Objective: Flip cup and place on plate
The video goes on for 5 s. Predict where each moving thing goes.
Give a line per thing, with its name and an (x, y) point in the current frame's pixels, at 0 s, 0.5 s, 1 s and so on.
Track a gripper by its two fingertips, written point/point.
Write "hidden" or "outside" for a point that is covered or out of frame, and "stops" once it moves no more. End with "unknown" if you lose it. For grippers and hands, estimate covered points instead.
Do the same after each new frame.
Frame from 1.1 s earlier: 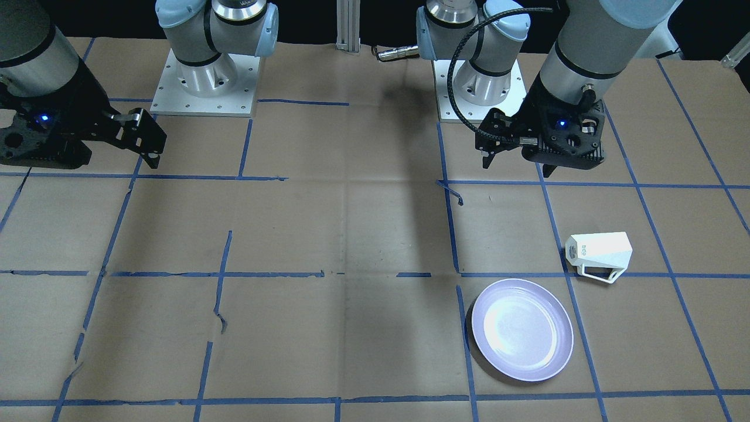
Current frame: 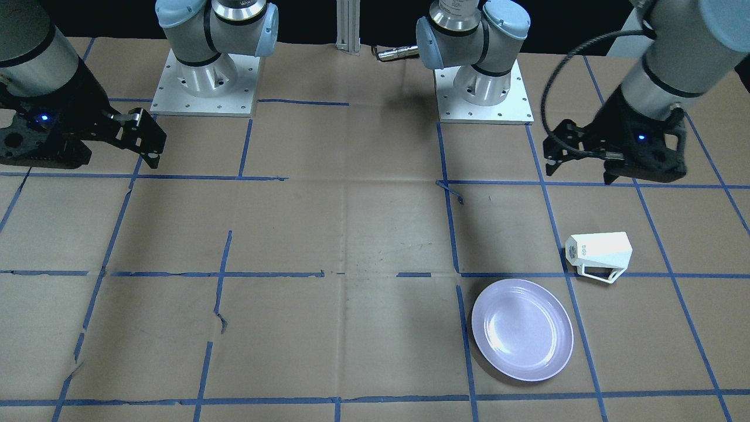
white faceted cup: (599, 253) (599, 253) (599, 253) (599, 253) (599, 253) (601, 250) (610, 240) (617, 235) (600, 275) (578, 311) (544, 328)
robot's left gripper: (643, 184)/(593, 175) (680, 197)/(642, 190) (673, 224)/(648, 215) (648, 247)/(632, 234) (623, 252)/(614, 238) (609, 250)/(604, 240) (622, 234)/(622, 233) (633, 216)/(632, 215) (610, 238)/(608, 237) (565, 293)/(563, 292) (529, 304)/(527, 303)

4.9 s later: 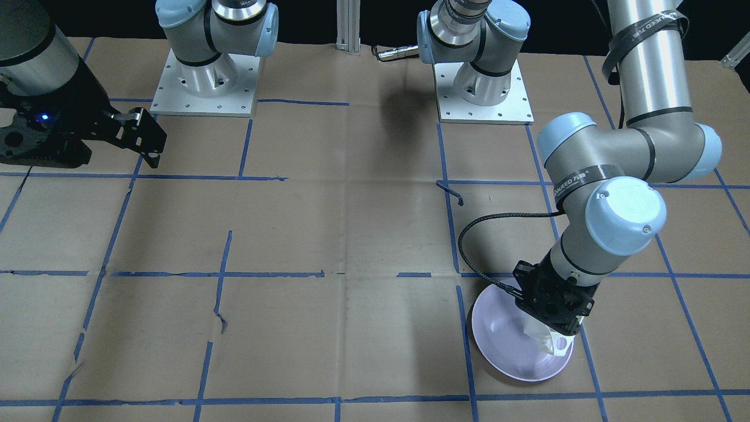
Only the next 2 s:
white faceted cup: (547, 329) (530, 321) (527, 317) (528, 312) (529, 311)
robot's left gripper: (534, 305)/(532, 304) (519, 299)/(518, 298) (520, 301)/(515, 298) (544, 290)/(508, 274) (560, 208)/(506, 197)

